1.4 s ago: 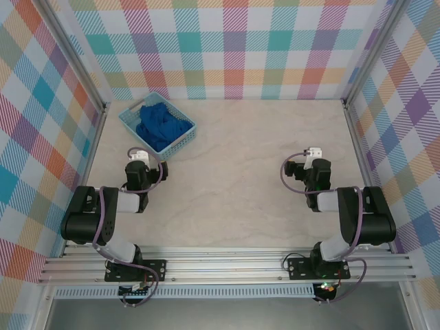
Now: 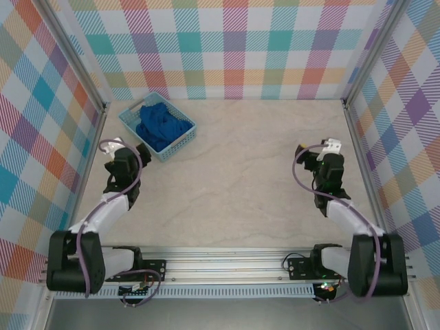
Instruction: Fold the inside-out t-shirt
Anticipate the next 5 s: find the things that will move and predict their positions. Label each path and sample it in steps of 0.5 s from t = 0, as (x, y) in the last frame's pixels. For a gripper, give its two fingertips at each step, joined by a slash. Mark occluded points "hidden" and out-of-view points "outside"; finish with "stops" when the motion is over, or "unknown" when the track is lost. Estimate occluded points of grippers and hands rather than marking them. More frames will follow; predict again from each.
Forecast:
blue t-shirt: (161, 127) (162, 128) (163, 129) (175, 105) (205, 103) (243, 141) (258, 156) stops
light blue plastic basket: (157, 126) (158, 126) (158, 126) (158, 126) (158, 126) (158, 126) (158, 126) (152, 126) (133, 127) (122, 127) (116, 126)
robot's left gripper: (117, 159)/(139, 147) (142, 138)/(160, 131) (162, 132)/(173, 130) (158, 82)/(159, 82) (216, 69)/(217, 69) (212, 128)/(232, 130) (214, 107)/(234, 106) (199, 125)/(217, 124) (168, 138)/(187, 135) (156, 136)/(174, 132) (153, 118)/(170, 114)
robot's right gripper: (303, 146)/(327, 151) (253, 151)/(274, 149) (248, 155)/(268, 155) (253, 151)/(275, 152) (279, 133)/(306, 134) (280, 139)/(307, 139) (266, 145)/(289, 146) (262, 146)/(285, 147) (260, 148)/(282, 150) (260, 161)/(280, 163) (259, 162)/(278, 164)

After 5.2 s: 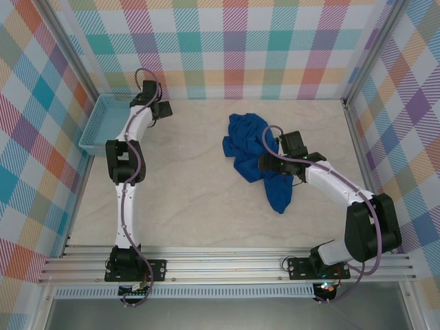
blue t-shirt: (258, 156) (264, 155) (270, 155) (284, 154) (277, 153) (255, 144) (246, 132) (233, 131) (241, 157) (239, 157) (246, 157)
robot's left gripper: (149, 116)/(166, 111) (205, 136)/(218, 134) (229, 151)/(232, 151) (195, 121)/(195, 121) (221, 147)/(232, 148) (245, 149)/(249, 151) (196, 99)/(196, 99) (184, 99)/(184, 99) (189, 139)/(207, 140) (194, 169)/(212, 168) (209, 185)/(227, 187)
robot's right gripper: (264, 163)/(283, 164) (269, 160)/(275, 161) (274, 159)/(274, 159) (302, 121)/(302, 121) (273, 125)/(274, 125) (274, 121)/(274, 121) (280, 94)/(280, 94) (279, 95)/(280, 95) (266, 140)/(280, 141) (265, 182)/(275, 185) (274, 130)/(275, 130)

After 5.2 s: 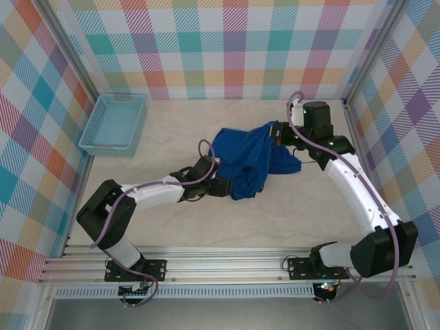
blue t-shirt: (251, 157) (252, 157) (252, 157) (252, 157) (226, 168) (226, 169) (227, 169) (227, 169) (229, 168) (230, 167) (232, 162)
robot's left gripper: (209, 183)/(227, 186) (217, 177)/(230, 178) (217, 177)/(223, 177) (216, 166)/(216, 166) (193, 151)/(193, 151) (188, 160)/(189, 160) (187, 168)/(187, 168) (173, 181)/(190, 179) (187, 198)/(201, 201) (191, 187)/(198, 188) (187, 182)/(187, 182)
robot's right gripper: (272, 130)/(272, 130) (274, 130)/(274, 130) (272, 131)/(273, 131) (262, 121)/(264, 121) (251, 144)/(264, 144) (232, 136)/(242, 136) (227, 138)/(230, 137) (240, 118)/(240, 118) (258, 113)/(259, 113) (259, 118)/(259, 118) (269, 111)/(269, 111)

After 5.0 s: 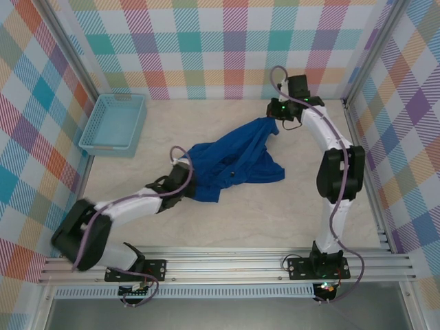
blue t-shirt: (232, 162) (227, 134) (217, 144) (228, 167) (218, 171) (215, 171) (215, 171) (224, 171) (230, 172) stops
robot's left gripper: (186, 181)/(187, 181) (141, 117)/(141, 117) (63, 109)/(63, 109) (145, 90)/(145, 90) (153, 123)/(169, 119) (166, 155)/(181, 150) (179, 138)/(190, 137) (185, 130)/(185, 130) (174, 127)/(183, 126) (180, 132)/(180, 132) (169, 117)/(169, 117)
robot's right gripper: (269, 111)/(270, 111) (309, 72)/(309, 72) (365, 81)/(365, 81) (316, 50)/(317, 50) (269, 107)/(281, 107) (247, 168)/(258, 169) (249, 187)/(257, 188) (271, 188)/(274, 189) (276, 190)/(280, 190) stops

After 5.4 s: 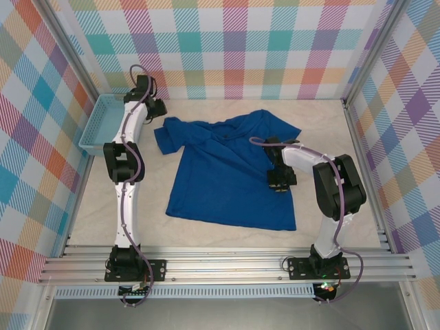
robot's left gripper: (154, 114)/(162, 111) (178, 142)/(192, 140) (234, 202)/(240, 214) (232, 210)/(234, 223) (235, 212)/(236, 216) (234, 206)/(235, 206) (235, 206)/(235, 206) (234, 206)/(234, 207) (233, 205)/(235, 207) (231, 204)/(234, 212) (236, 210)/(236, 210)
robot's right gripper: (280, 190)/(282, 190) (265, 176)/(275, 176) (272, 176)/(281, 178) (272, 179)/(280, 181) (271, 179)/(280, 181) (253, 204)/(261, 205) (251, 211)/(251, 211) (248, 207)/(255, 208) (252, 210)/(252, 210) (251, 206)/(251, 206) (256, 203)/(257, 204)

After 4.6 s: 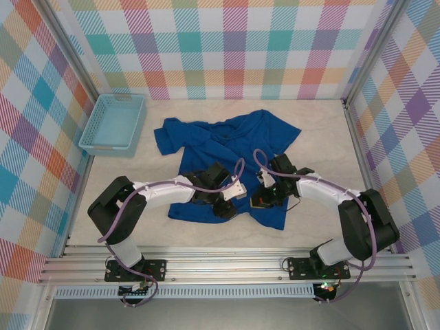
robot's left gripper: (231, 206)/(234, 213) (237, 207)/(237, 207) (236, 201)/(236, 201) (236, 201)/(236, 201) (230, 199)/(234, 202) (229, 199)/(235, 208) (225, 201)/(230, 213) (226, 200)/(228, 203) (230, 201)/(231, 201) (224, 201)/(226, 202) (221, 201)/(226, 204)
robot's right gripper: (252, 205)/(252, 205) (259, 201)/(261, 202) (255, 212)/(262, 212) (255, 218)/(260, 218) (258, 214)/(258, 214) (257, 204)/(257, 204) (264, 187)/(264, 187) (265, 189)/(265, 189) (265, 188)/(270, 190) stops

